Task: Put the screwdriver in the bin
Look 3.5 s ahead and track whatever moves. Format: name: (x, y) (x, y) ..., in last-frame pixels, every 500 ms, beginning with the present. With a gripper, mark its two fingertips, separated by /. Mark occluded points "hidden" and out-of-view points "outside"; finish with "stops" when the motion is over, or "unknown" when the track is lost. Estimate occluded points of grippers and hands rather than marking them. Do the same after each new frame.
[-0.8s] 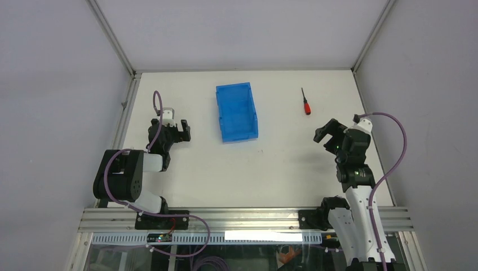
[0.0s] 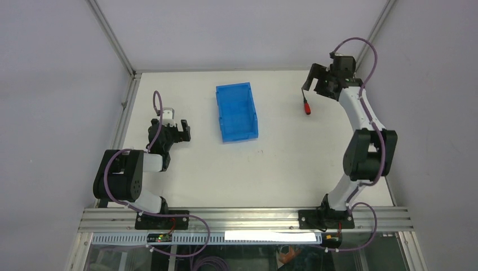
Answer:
red-handled screwdriver: (305, 103) (305, 103) (306, 98) (273, 92) (242, 100) (238, 116) (241, 118) (241, 118)
right gripper: (304, 89)/(315, 92) (305, 102)/(312, 103) (305, 104)/(310, 104) (273, 100)/(279, 99) (244, 109)/(249, 107) (238, 119)/(244, 117) (240, 109)/(249, 106) (305, 100)/(314, 100)

